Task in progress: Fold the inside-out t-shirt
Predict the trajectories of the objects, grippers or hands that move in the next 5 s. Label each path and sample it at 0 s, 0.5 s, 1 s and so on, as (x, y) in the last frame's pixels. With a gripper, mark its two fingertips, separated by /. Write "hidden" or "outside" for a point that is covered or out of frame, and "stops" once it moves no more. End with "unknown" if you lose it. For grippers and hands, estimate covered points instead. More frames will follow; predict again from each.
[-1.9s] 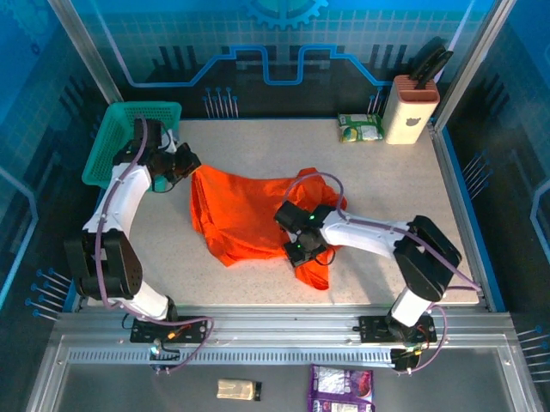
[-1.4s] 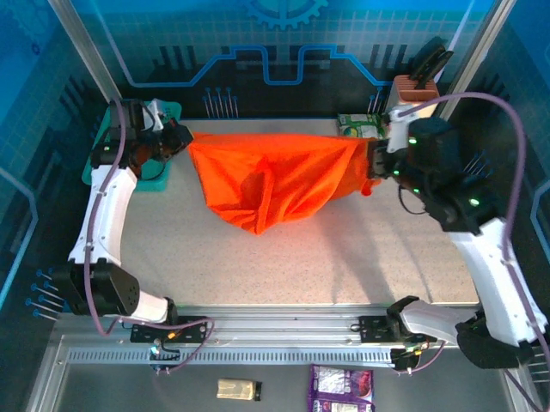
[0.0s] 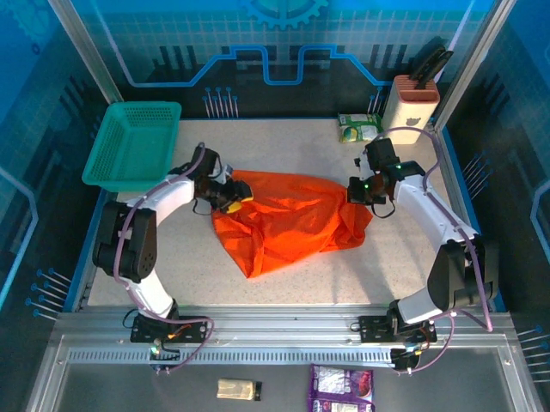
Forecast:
orange t-shirt: (288, 218) (287, 218) (287, 218) (287, 219) (287, 218) (288, 216) (289, 207) (290, 192) (287, 175) (289, 168) (293, 173)
robot's left gripper: (240, 205)/(251, 198) (239, 216)/(251, 207) (244, 220)/(253, 211) (247, 212)/(253, 207) (251, 216)/(256, 212) (251, 206)/(251, 206) (222, 131)/(222, 131) (187, 90)/(187, 90) (209, 92)/(210, 91) (184, 51)/(185, 51) (200, 226)/(205, 221)
robot's right gripper: (350, 198)/(351, 198) (349, 198)/(350, 198) (349, 197)/(350, 197) (349, 197)/(350, 197) (349, 197)/(350, 197) (351, 195)/(352, 195) (371, 160)/(372, 160) (431, 112)/(432, 112) (361, 102)/(362, 102) (379, 72)/(380, 71) (318, 229)/(330, 229)

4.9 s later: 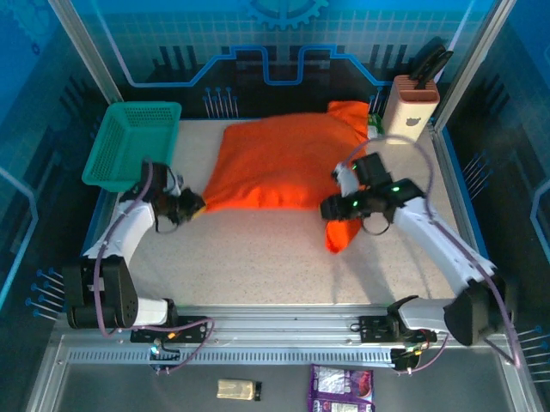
orange t-shirt: (295, 167) (288, 198) (289, 198) (290, 199) (290, 199) (291, 196) (290, 201) (293, 205) (295, 208) stops
robot's left gripper: (202, 208)/(204, 205) (206, 206)/(212, 201) (211, 241)/(218, 238) (198, 257)/(206, 249) (203, 259)/(208, 255) (204, 215)/(204, 215) (201, 257)/(209, 249) (219, 261)/(227, 254) (216, 240)/(224, 233) (220, 150)/(230, 147) (220, 165)/(228, 166)
robot's right gripper: (322, 211)/(331, 210) (323, 228)/(340, 231) (334, 246)/(354, 255) (353, 239)/(374, 249) (361, 259)/(374, 268) (368, 258)/(369, 258) (364, 248)/(371, 254) (353, 231)/(367, 242) (359, 233)/(373, 246) (333, 208)/(347, 213) (310, 213)/(325, 215)

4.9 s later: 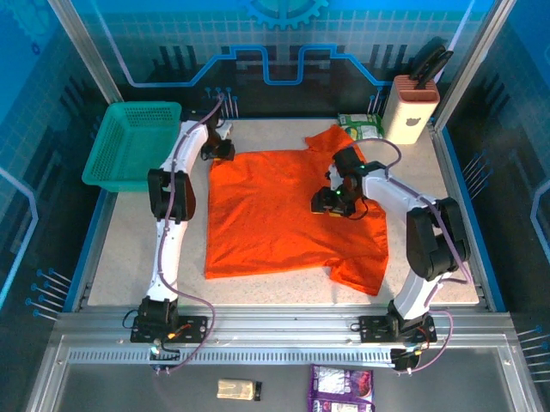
robot's left gripper: (221, 159)/(229, 159) (215, 161)/(226, 163) (211, 155)/(222, 157) (216, 160)/(223, 162) (212, 160)/(218, 162) (215, 163)/(215, 163) (197, 148)/(197, 147) (193, 142)/(199, 138) (230, 183)/(236, 181) (233, 227)/(238, 224) (216, 225)/(220, 221)
robot's right gripper: (315, 211)/(330, 214) (285, 222)/(300, 222) (282, 236)/(294, 236) (286, 240)/(296, 240) (287, 240)/(296, 240) (287, 240)/(296, 240) (289, 240)/(297, 240) (288, 238)/(297, 239) (305, 172)/(316, 175) (312, 157)/(323, 163) (319, 154)/(328, 162)

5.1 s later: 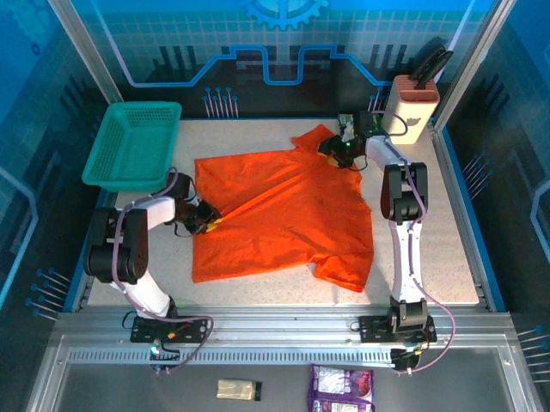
robot's left gripper: (216, 224)/(220, 220) (218, 177)/(223, 174) (221, 172)/(225, 169) (218, 163)/(222, 160) (220, 166)/(224, 162) (228, 242)/(233, 238) (225, 240)/(230, 236) (205, 224)/(210, 219) (202, 232)/(207, 227) (202, 240)/(207, 235) (203, 245)/(208, 240)
robot's right gripper: (318, 154)/(327, 162) (328, 163)/(339, 170) (348, 208)/(359, 217) (351, 209)/(361, 219) (344, 178)/(354, 186) (340, 171)/(349, 180) (340, 170)/(349, 178) (345, 172)/(355, 180) (334, 233)/(347, 239) (336, 270)/(350, 276) (339, 288)/(353, 294)

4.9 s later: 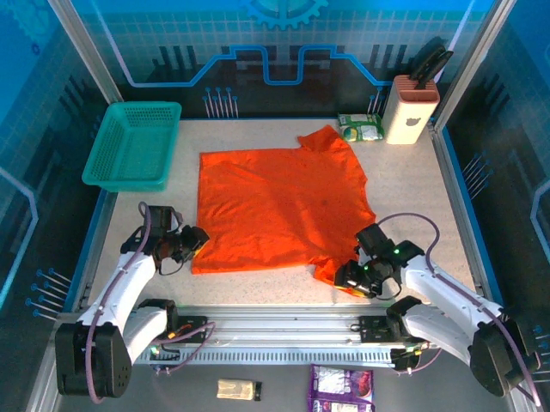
robot's left gripper: (203, 245)/(207, 239) (203, 246)/(208, 241) (203, 247)/(208, 241) (203, 246)/(207, 241) (203, 246)/(207, 241) (199, 255)/(205, 249) (190, 270)/(197, 265) (190, 278)/(198, 273) (193, 278)/(196, 276) (193, 268)/(193, 268) (187, 263)/(187, 263)
robot's right gripper: (337, 285)/(352, 291) (351, 289)/(366, 297) (357, 290)/(365, 296) (360, 292)/(364, 296) (359, 293)/(364, 298) (362, 291)/(363, 292) (363, 291)/(363, 291) (362, 289)/(362, 290) (362, 288)/(363, 289) (365, 282)/(365, 283) (371, 277)/(371, 277)

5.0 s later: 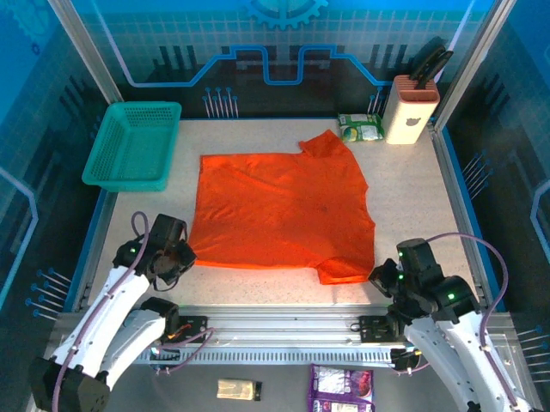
orange t-shirt: (287, 211) (287, 207) (286, 203) (286, 201) (286, 200) (285, 200) (284, 199) (284, 199) (285, 200) stops
robot's left gripper: (187, 263)/(187, 263) (189, 248)/(190, 248) (189, 231)/(189, 231) (194, 225)/(194, 225) (196, 219)/(196, 219) (192, 219)/(193, 219) (190, 222)/(193, 220) (190, 215)/(198, 210) (210, 233)/(216, 229) (208, 242)/(214, 237) (210, 235)/(216, 230)
robot's right gripper: (371, 277)/(371, 277) (361, 250)/(362, 250) (349, 209)/(350, 209) (345, 195)/(345, 196) (342, 193)/(342, 193) (342, 191)/(342, 192) (343, 186)/(344, 187) (340, 187)/(349, 192) (343, 220)/(362, 234) (351, 223)/(368, 238) (299, 205)/(313, 213)

